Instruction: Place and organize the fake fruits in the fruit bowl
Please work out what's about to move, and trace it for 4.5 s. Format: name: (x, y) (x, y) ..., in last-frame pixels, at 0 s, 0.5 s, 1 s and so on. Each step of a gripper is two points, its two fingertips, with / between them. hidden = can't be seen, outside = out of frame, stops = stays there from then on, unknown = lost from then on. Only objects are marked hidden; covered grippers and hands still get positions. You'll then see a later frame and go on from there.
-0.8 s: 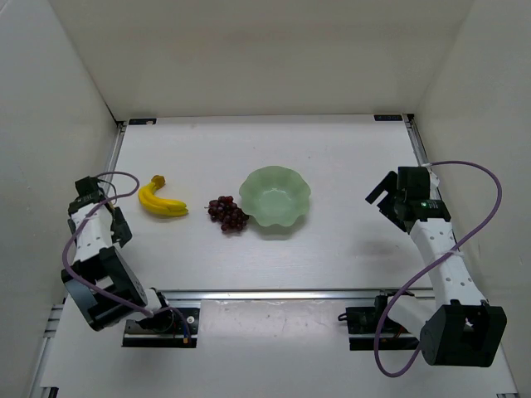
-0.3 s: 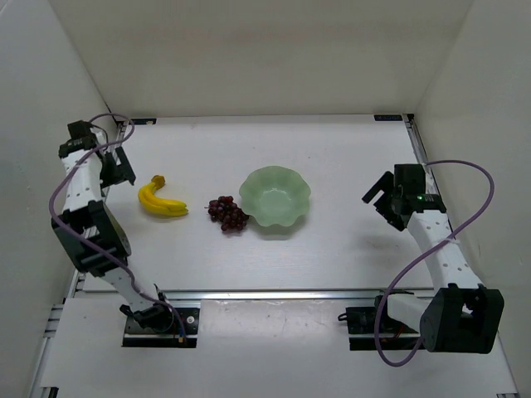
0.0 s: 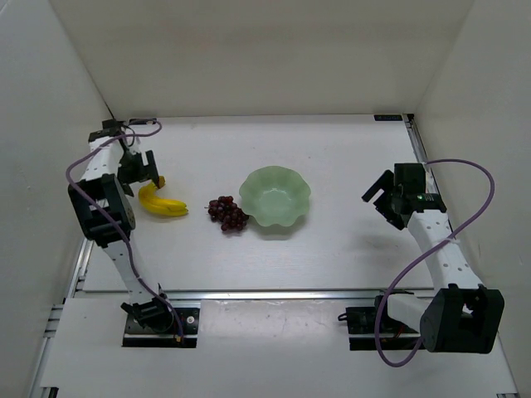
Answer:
yellow banana bunch: (160, 199) (169, 185) (219, 178) (270, 180) (268, 193) (277, 190) (281, 189) (281, 190) (278, 190) (275, 189)
dark red grape bunch: (227, 213) (227, 213) (227, 213) (227, 213) (227, 213) (229, 213) (230, 197) (259, 186) (284, 189) (285, 193)
robot's left gripper: (135, 195)/(159, 187) (149, 200)/(164, 198) (241, 138)/(255, 149) (260, 150)/(278, 170) (171, 108)/(200, 118) (121, 173)/(150, 173) (124, 175)/(153, 174) (122, 176)/(151, 174) (121, 176)/(151, 174) (94, 183)/(124, 175)
robot's right gripper: (367, 199)/(388, 218) (368, 199)/(389, 217) (368, 199)/(389, 217) (345, 195)/(371, 204) (232, 197)/(252, 180) (221, 218)/(238, 202) (223, 216)/(225, 215) (273, 150)/(279, 150) (276, 180)/(302, 179) (379, 153)/(406, 167)

